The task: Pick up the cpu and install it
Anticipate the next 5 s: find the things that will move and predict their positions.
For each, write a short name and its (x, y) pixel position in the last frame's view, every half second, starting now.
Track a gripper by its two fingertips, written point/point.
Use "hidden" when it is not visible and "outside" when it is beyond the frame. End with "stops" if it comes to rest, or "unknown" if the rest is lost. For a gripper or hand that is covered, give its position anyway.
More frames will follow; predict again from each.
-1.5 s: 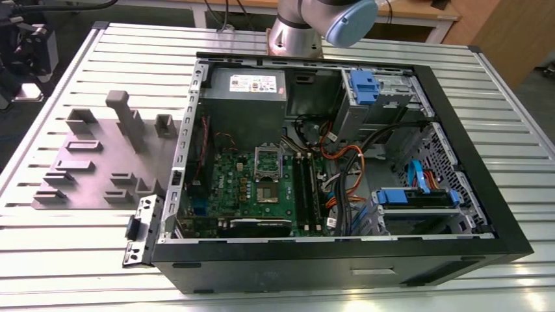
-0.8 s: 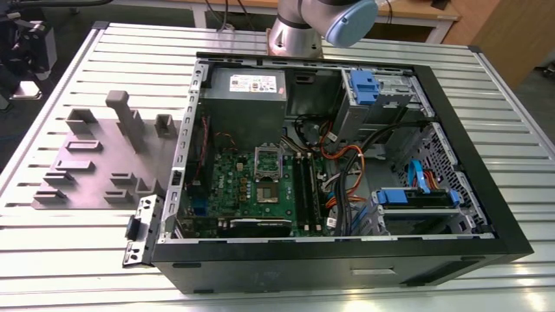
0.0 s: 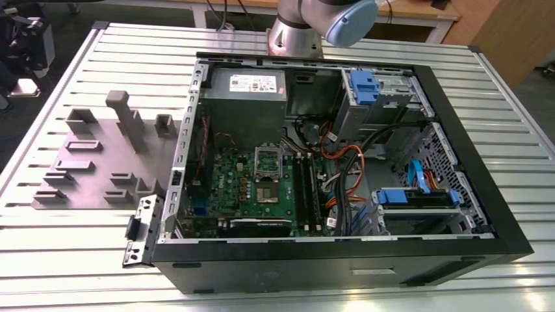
silver square CPU: (24, 87) (24, 87) (24, 87) (23, 85) (21, 82) (19, 79) (17, 77) (17, 75) (18, 75) (21, 75) (25, 75)
gripper: (49, 95)/(21, 96) (48, 95)/(20, 96) (49, 95)/(20, 96) (49, 94)/(21, 95) (46, 91)/(18, 91) (44, 88)/(15, 88) (41, 85)/(12, 85) (41, 85)/(12, 85) (43, 85)/(14, 85) (46, 85)/(17, 85) (49, 85)/(20, 85)

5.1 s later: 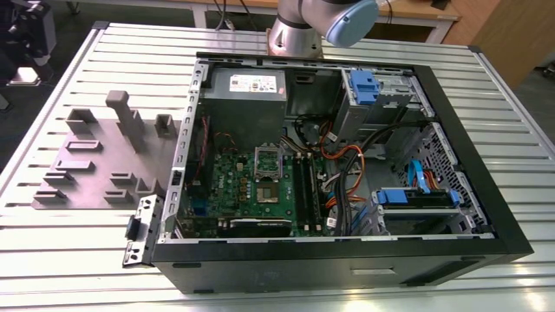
silver square CPU: (25, 75) (26, 75) (26, 75) (26, 75) (30, 75) (30, 73) (27, 70) (24, 65) stops
gripper: (49, 85)/(20, 85) (50, 85)/(21, 85) (50, 85)/(21, 85) (51, 85)/(22, 85) (55, 85)/(26, 85) (54, 83)/(25, 83) (51, 79)/(21, 79) (48, 74)/(18, 74) stops

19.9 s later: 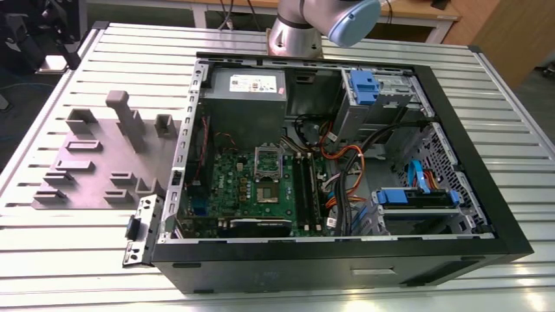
silver square CPU: (55, 63) (56, 63) (57, 63) (58, 64) (61, 64) (61, 64) (61, 64) stops
gripper: (76, 72)/(47, 72) (77, 73)/(47, 72) (77, 73)/(48, 72) (81, 73)/(51, 73) (83, 73)/(53, 73) (82, 74)/(52, 74) (83, 74)/(53, 74) stops

